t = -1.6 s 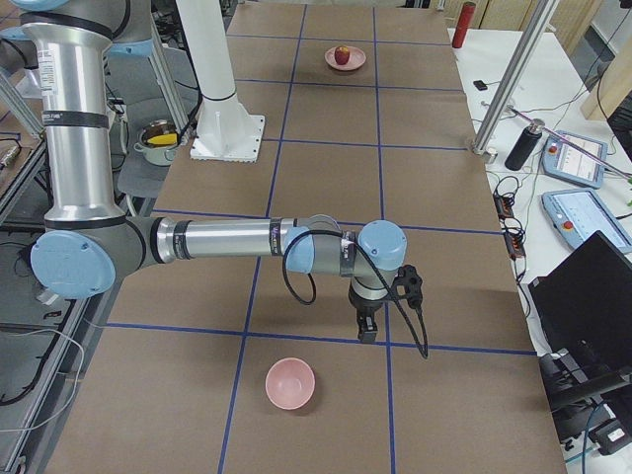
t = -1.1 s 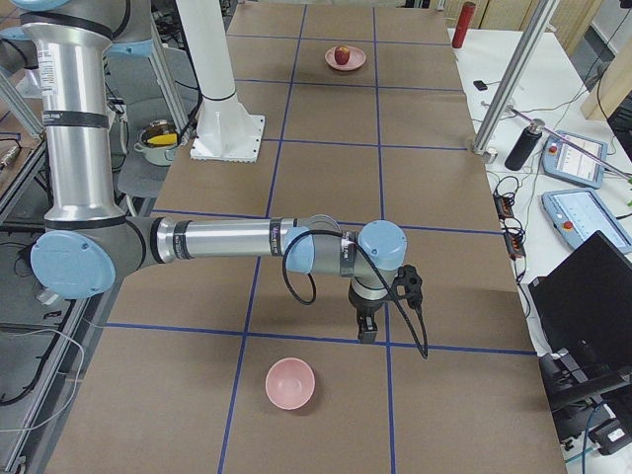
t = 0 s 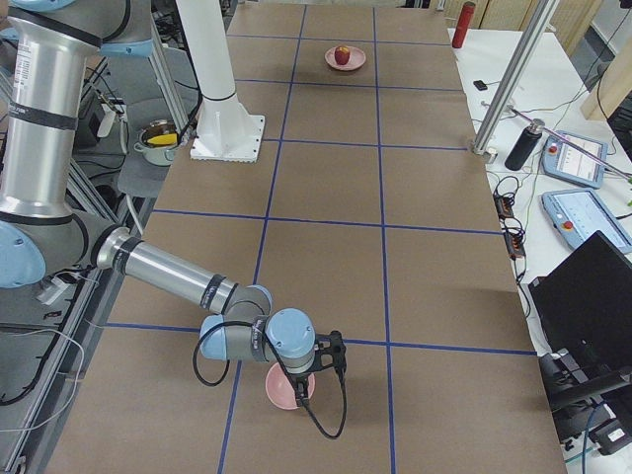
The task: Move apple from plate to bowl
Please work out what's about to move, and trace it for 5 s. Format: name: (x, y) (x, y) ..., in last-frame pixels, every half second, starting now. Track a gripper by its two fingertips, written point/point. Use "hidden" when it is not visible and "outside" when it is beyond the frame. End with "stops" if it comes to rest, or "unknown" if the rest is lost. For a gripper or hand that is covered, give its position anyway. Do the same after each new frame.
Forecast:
pink bowl: (290, 383) hidden hidden hidden hidden (322, 352) (332, 336) (352, 299) (364, 219) (375, 138) (362, 131)
robot's right gripper: (302, 356)/(306, 393) (285, 372)/(286, 405) (284, 387)/(284, 415) (283, 407)/(282, 412) (286, 409)/(285, 411) (305, 396)/(305, 398) (342, 343)/(342, 344) (377, 254)/(377, 255) (385, 178)/(385, 179) (362, 137)/(362, 138) (344, 132)/(343, 133)

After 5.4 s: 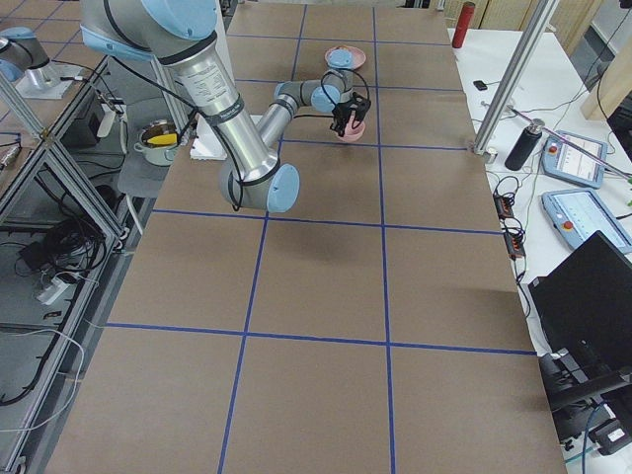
robot's left gripper: outside outside outside outside outside outside (373, 1)/(366, 8) (368, 22)/(362, 29) (358, 41)/(352, 48) (352, 51)/(345, 58) (346, 55)/(340, 63)
robot's right gripper: (341, 137)/(340, 137) (337, 140)/(337, 141) (335, 141)/(334, 142) (344, 132)/(338, 142) (376, 124)/(367, 143) (407, 169)/(405, 191) (397, 235)/(404, 262) (358, 292)/(369, 324) (348, 299)/(358, 333) stops

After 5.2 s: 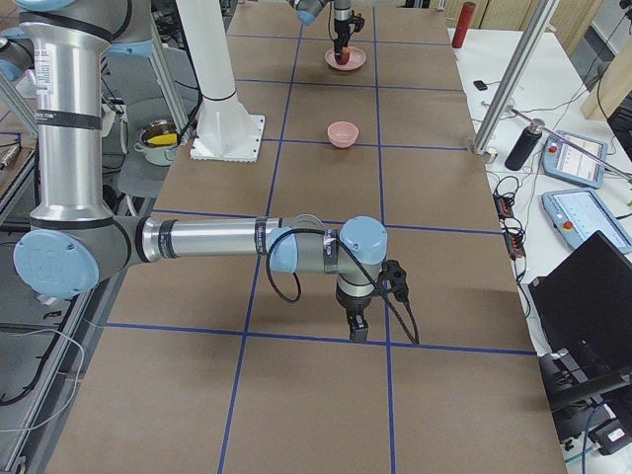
red apple: (342, 55) (342, 55) (343, 59) (347, 70) (348, 85) (346, 107) (343, 128) (342, 132) stops
robot's left gripper: (345, 57)/(339, 65) (344, 60)/(338, 66) (347, 56)/(341, 62) (355, 60)/(351, 68) (345, 96)/(344, 106) (340, 120)/(340, 131) (341, 128)/(341, 139) (341, 128)/(340, 140) (342, 125)/(341, 137) (350, 100)/(346, 112) (370, 60)/(364, 70)

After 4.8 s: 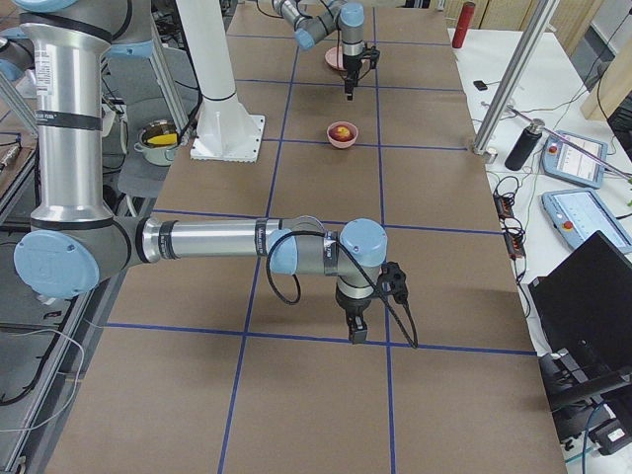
robot's left gripper: (362, 77)/(356, 88) (377, 32)/(369, 42) outside/(362, 6) outside/(354, 0) outside stops

